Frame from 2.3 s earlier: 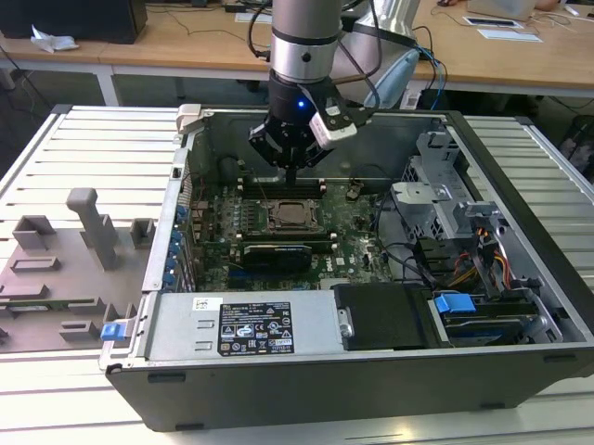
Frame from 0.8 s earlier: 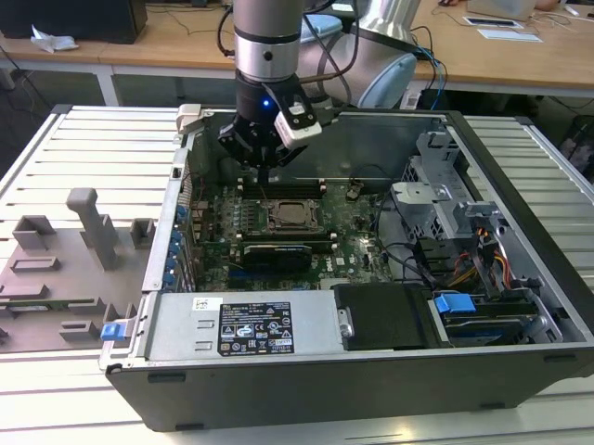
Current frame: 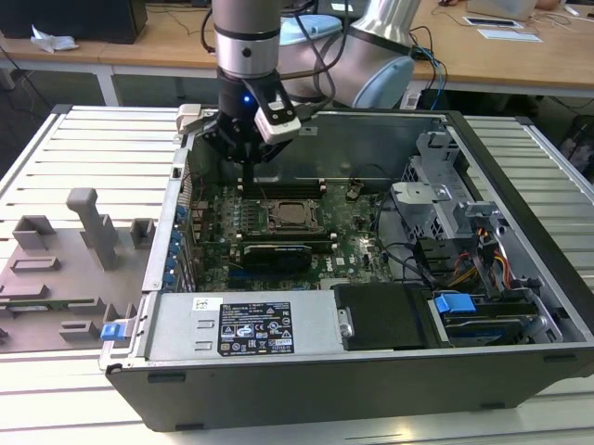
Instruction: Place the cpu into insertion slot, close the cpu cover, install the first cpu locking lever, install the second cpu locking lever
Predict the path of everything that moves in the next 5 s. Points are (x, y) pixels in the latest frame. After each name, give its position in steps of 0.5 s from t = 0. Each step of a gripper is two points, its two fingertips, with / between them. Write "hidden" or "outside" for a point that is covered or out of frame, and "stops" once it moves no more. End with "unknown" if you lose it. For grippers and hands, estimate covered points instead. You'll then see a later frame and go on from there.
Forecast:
first metal CPU locking lever: (261, 188) (267, 189) (273, 190) (279, 191) (284, 192) stops
gripper: (249, 183)/(249, 183) (246, 178)/(246, 178) (248, 177)/(248, 177) (263, 177)/(262, 177) (271, 177)/(270, 177) (279, 178)/(278, 178) (279, 184)/(278, 183) (278, 188)/(278, 188) stops

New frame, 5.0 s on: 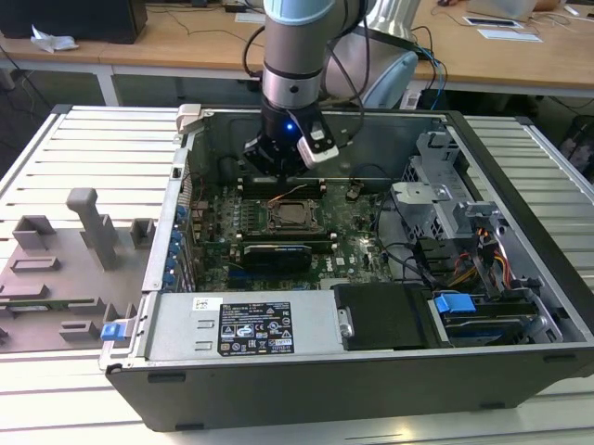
gripper: (281, 192)/(281, 192) (287, 193)/(287, 193) (293, 194)/(293, 194) (295, 196)/(295, 196) (296, 199)/(296, 199) (297, 201)/(297, 201) (299, 200)/(299, 200) (300, 198)/(300, 198) (301, 206)/(300, 206) (301, 210)/(300, 210) (302, 198)/(302, 198)

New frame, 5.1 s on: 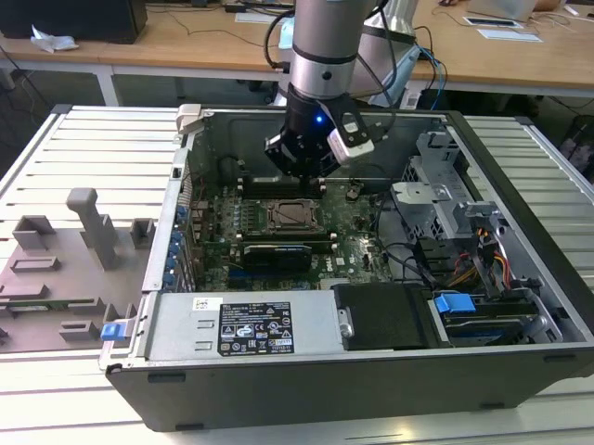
gripper: (302, 196)/(302, 196) (303, 194)/(302, 194) (303, 194)/(302, 194) (303, 199)/(303, 199) (304, 214)/(303, 214) (300, 219)/(300, 219) (291, 220)/(291, 220) (283, 224)/(283, 224) (274, 231)/(274, 231) (267, 231)/(266, 231) (265, 232)/(264, 232)

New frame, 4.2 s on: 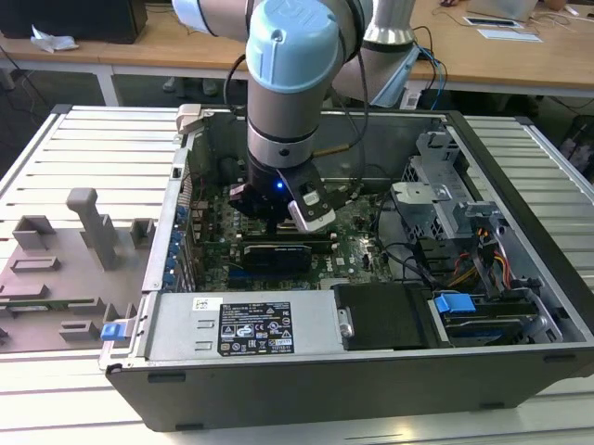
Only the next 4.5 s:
gripper: (270, 231)/(270, 231) (265, 232)/(265, 232) (264, 231)/(264, 231) (264, 230)/(264, 230) (265, 228)/(264, 228) (273, 224)/(272, 224) (285, 222)/(285, 222) (290, 219)/(289, 219) (291, 215)/(290, 215) (291, 214)/(290, 214)

